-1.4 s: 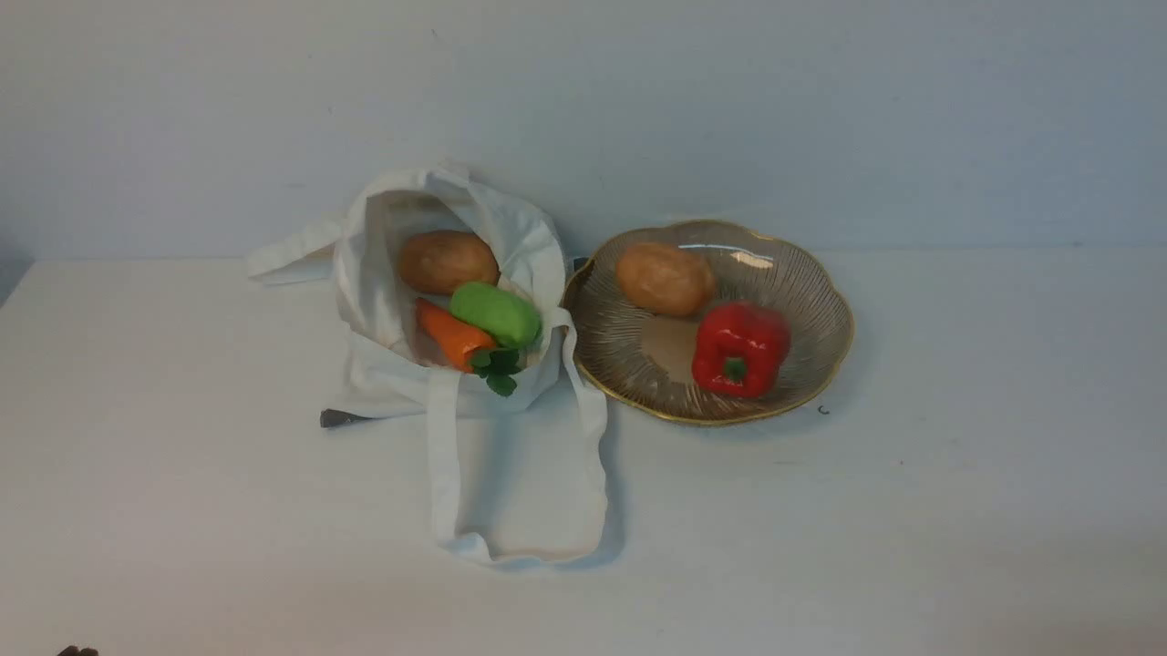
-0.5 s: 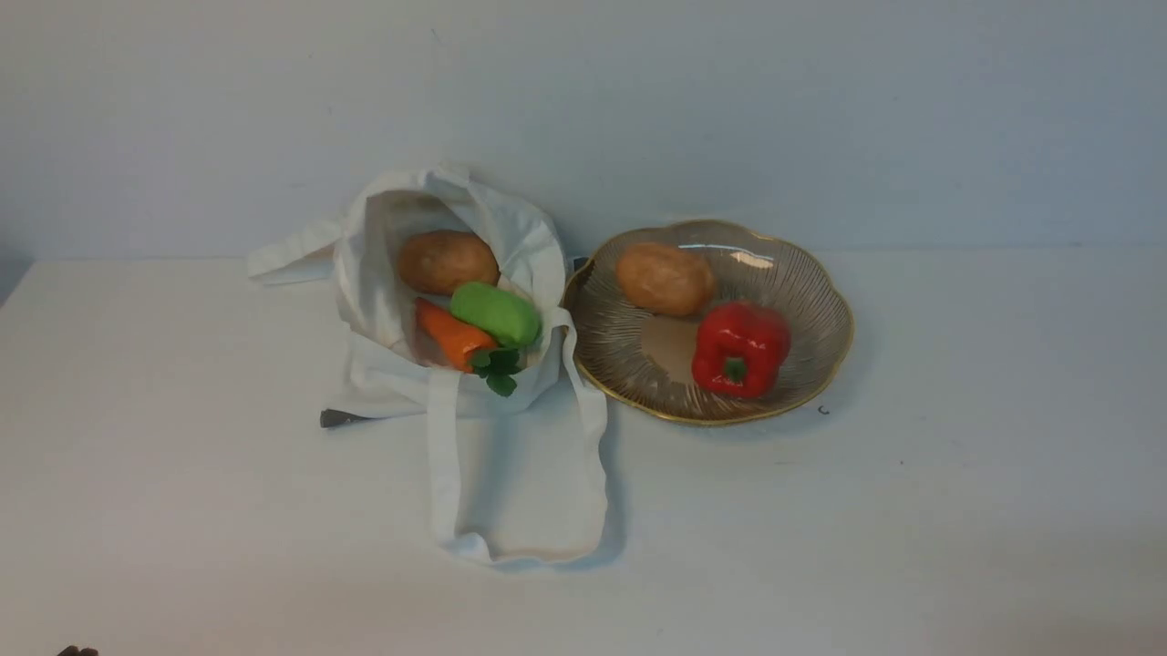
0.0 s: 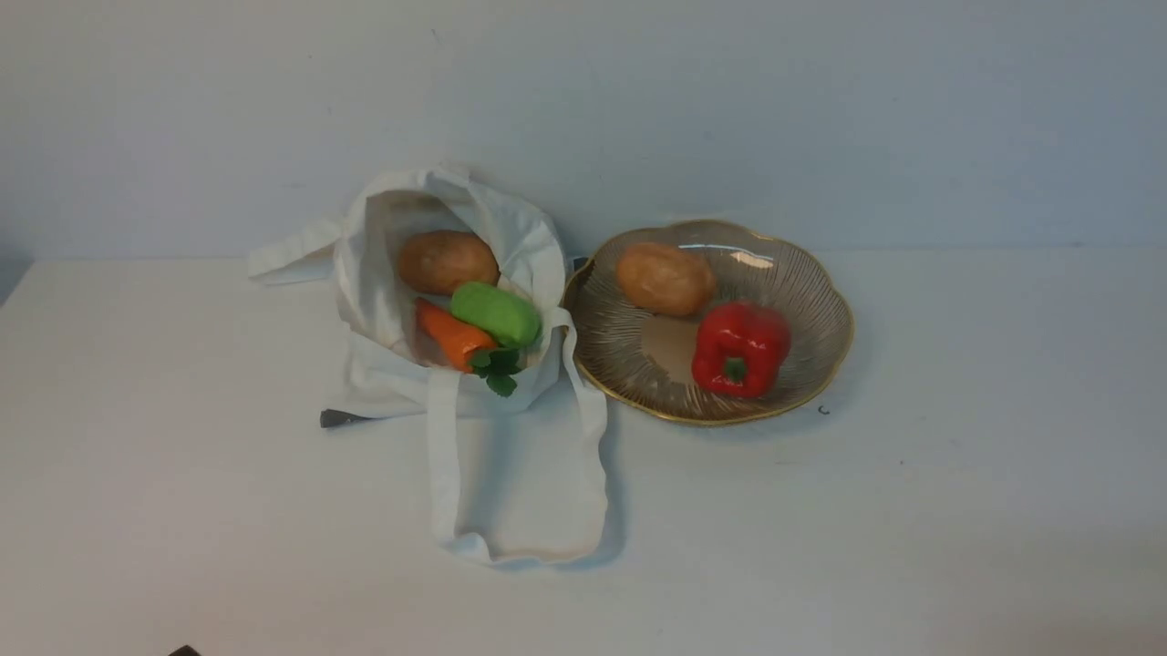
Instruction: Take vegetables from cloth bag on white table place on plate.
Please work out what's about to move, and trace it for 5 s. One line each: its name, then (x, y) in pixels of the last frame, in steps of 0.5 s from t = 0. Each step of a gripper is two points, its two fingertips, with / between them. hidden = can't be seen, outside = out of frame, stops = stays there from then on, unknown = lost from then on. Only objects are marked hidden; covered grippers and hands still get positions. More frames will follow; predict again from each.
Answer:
robot's left gripper: outside (80, 539)/(79, 538) (369, 505)/(369, 505) (475, 396)/(475, 396) (479, 327)/(484, 325) (446, 325)/(490, 305) (442, 342)/(481, 323) (467, 332)/(473, 329) (464, 335)/(474, 330) (444, 347)/(487, 324) (454, 361)/(488, 342)

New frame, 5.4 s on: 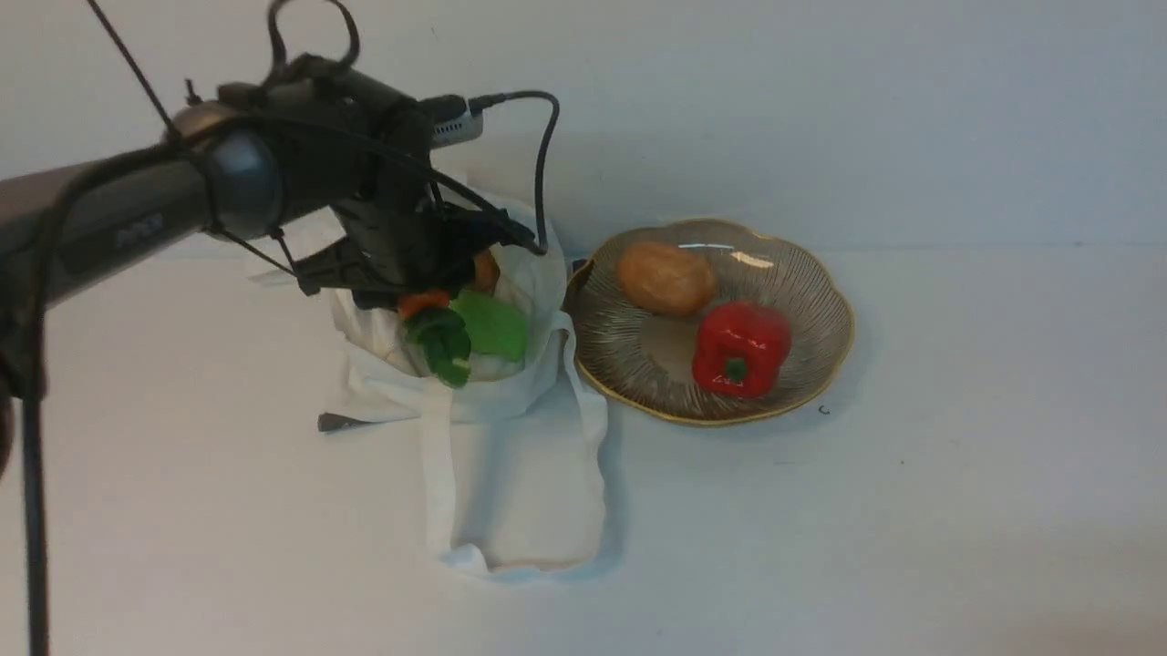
orange carrot with green leaves: (427, 310) (514, 350) (631, 266) (657, 352) (664, 375) stops
robot's left gripper: (423, 292)/(462, 280) (539, 329)/(583, 325) (640, 247)/(680, 242) (643, 289)/(703, 289) (605, 216)/(609, 217) (363, 321)/(363, 321) (301, 546)/(301, 546) (292, 603)/(292, 603) (216, 604)/(216, 604) (136, 626)/(136, 626) outside

